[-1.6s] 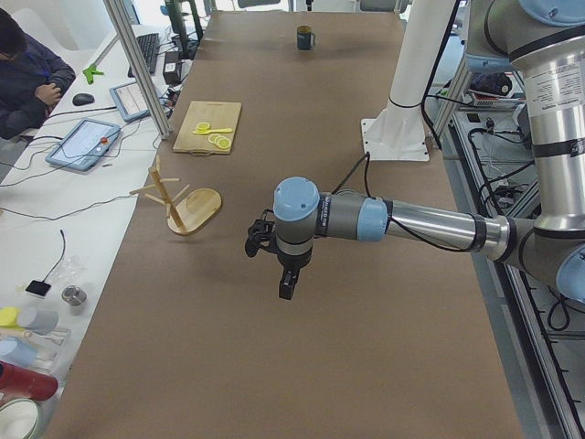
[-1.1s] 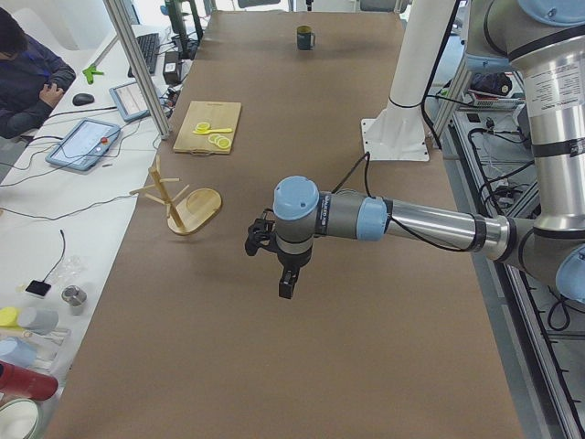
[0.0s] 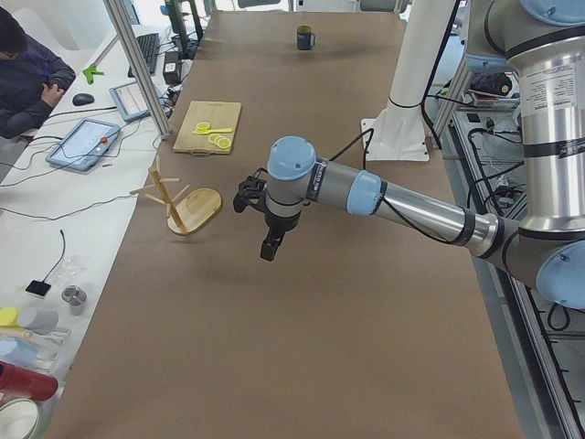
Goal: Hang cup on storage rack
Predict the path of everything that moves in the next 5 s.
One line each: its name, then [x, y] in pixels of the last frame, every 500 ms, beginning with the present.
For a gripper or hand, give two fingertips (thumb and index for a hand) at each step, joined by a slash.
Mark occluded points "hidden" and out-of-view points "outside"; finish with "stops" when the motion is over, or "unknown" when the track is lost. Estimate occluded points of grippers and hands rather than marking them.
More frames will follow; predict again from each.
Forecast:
dark blue mug: [305, 37] [305, 37] [305, 37] [305, 37] [304, 37] [301, 37] [299, 37] [289, 40] [277, 44] [271, 65] [267, 87]
robot's left gripper: [269, 258]/[283, 230] [246, 252]/[265, 226] [247, 258]/[268, 234] stops
robot's right gripper: [300, 7]/outside [300, 8]/outside [299, 14]/[299, 7] [298, 24]/[300, 18] [302, 30]/[303, 25] [303, 31]/[304, 29] [300, 30]/[300, 30] [284, 27]/[285, 27] [278, 35]/[278, 35] [275, 59]/[276, 58] [280, 78]/[281, 78]

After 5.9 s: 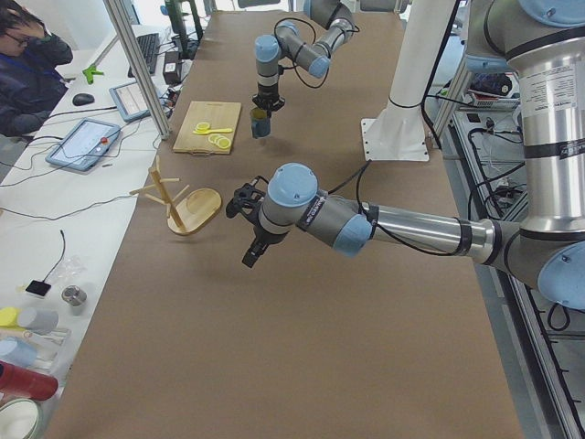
dark blue mug: [261, 123] [264, 128] [267, 133] stops
hand on the right: [24, 36]/[18, 30] [25, 29]/[21, 21] [26, 23]/[23, 12] [32, 24]/[32, 12] [55, 45]/[58, 36] [77, 67]/[84, 59] [88, 76]/[96, 70] [88, 75]/[97, 69] stops
robot's left gripper: [250, 261]/[269, 235] [251, 262]/[270, 237] [254, 265]/[273, 240] [254, 265]/[273, 240] [252, 258]/[271, 233] [239, 236]/[261, 215] [239, 220]/[262, 202] [232, 194]/[257, 180] [224, 171]/[247, 162] [231, 161]/[253, 155] [248, 157]/[265, 146]
robot's right gripper: [270, 118]/[270, 118] [276, 129]/[277, 129] [275, 130]/[281, 130] [255, 107]/[275, 105] [246, 76]/[262, 70] [249, 52]/[259, 43] [264, 28]/[267, 18] [284, 7]/outside [294, 3]/outside stops

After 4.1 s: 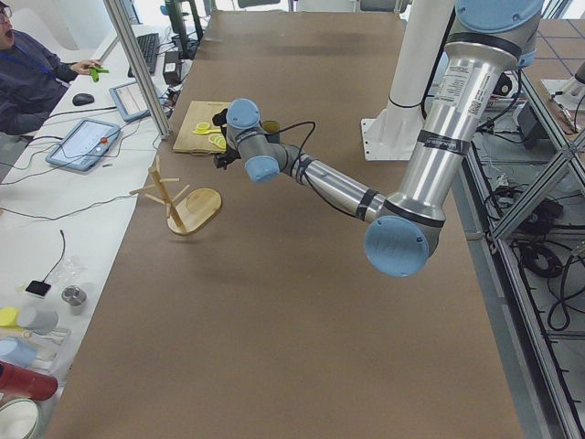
green-handled tool: [98, 71] [98, 71] [98, 71] [97, 72] [96, 73] [92, 68] [88, 60] [81, 51] [70, 41] [64, 36] [63, 34]
hand on the right: [90, 73]/[100, 66] [90, 73]/[100, 66] [90, 73]/[100, 66] [90, 74]/[100, 67] [89, 75]/[100, 68] [87, 72]/[97, 64] [83, 66]/[92, 57] [78, 59]/[85, 49] [69, 49]/[77, 40] [65, 44]/[73, 35] [64, 43]/[72, 34]
robot's left gripper: [225, 167]/[248, 159] [233, 161]/[254, 154] [252, 156]/[268, 144] [266, 154]/[279, 142] [263, 156]/[274, 145] [260, 155]/[269, 145] [260, 154]/[268, 146] [261, 153]/[268, 146] [262, 151]/[266, 146] stops

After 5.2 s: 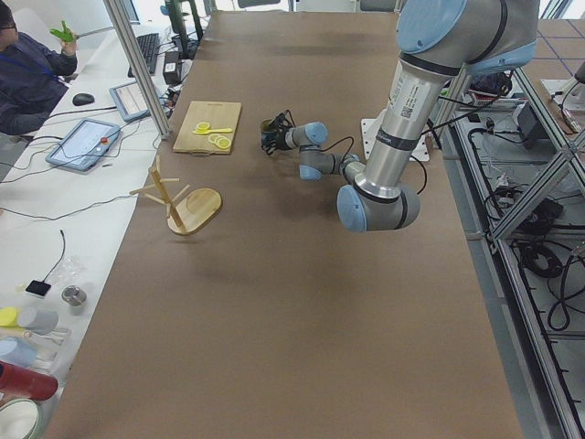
dark blue mug: [270, 134] [266, 125] [262, 116] [252, 109] [235, 104] [219, 99] [191, 116] [172, 130] [163, 140] [156, 151] [158, 158]
green-handled tool: [63, 34] [72, 48] [81, 61] [87, 69] [90, 71] [93, 73] stops
hand on the right: [64, 42]/[72, 34] [70, 54]/[80, 46] [77, 66]/[87, 58] [81, 71]/[93, 63] [85, 69]/[98, 63] [89, 68]/[102, 63] stops
robot's left gripper: [262, 147]/[265, 144] [262, 141]/[263, 141] [259, 133]/[259, 133] [256, 123]/[257, 122] [244, 113]/[244, 112] [229, 108]/[228, 107] [204, 120]/[203, 119] [181, 134]/[180, 134] [175, 143]/[174, 143] [170, 152]/[169, 152] [172, 160]/[171, 160]

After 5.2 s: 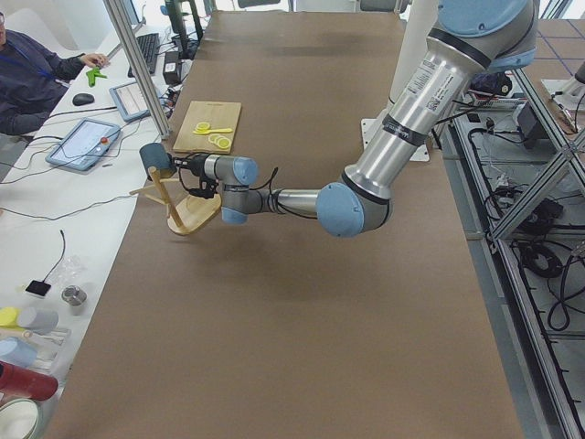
robot's left gripper: [172, 162]/[171, 162] [176, 165]/[175, 165] [182, 166]/[181, 165] [189, 166]/[178, 164] [199, 166]/[181, 160] [204, 162]/[185, 155] [216, 152]/[197, 144] [237, 140]/[222, 124] [256, 149]/[256, 123] [255, 171]/[266, 148] [247, 186]/[265, 168]

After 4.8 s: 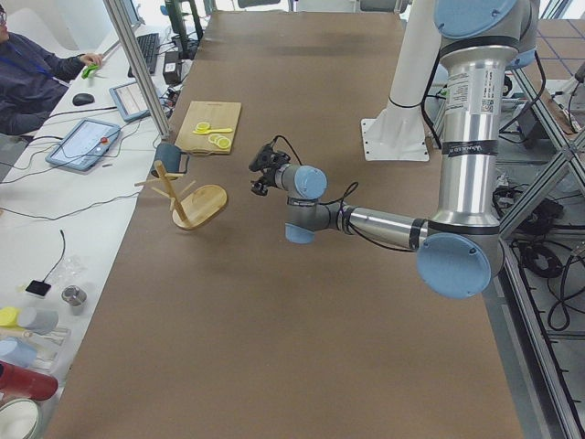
robot's left gripper: [253, 182]/[268, 161] [241, 191]/[261, 175] [235, 216]/[256, 201] [237, 251]/[256, 233] [245, 289]/[262, 267] [259, 301]/[271, 274] [275, 305]/[284, 276] [283, 309]/[289, 278] [284, 304]/[290, 273] stops

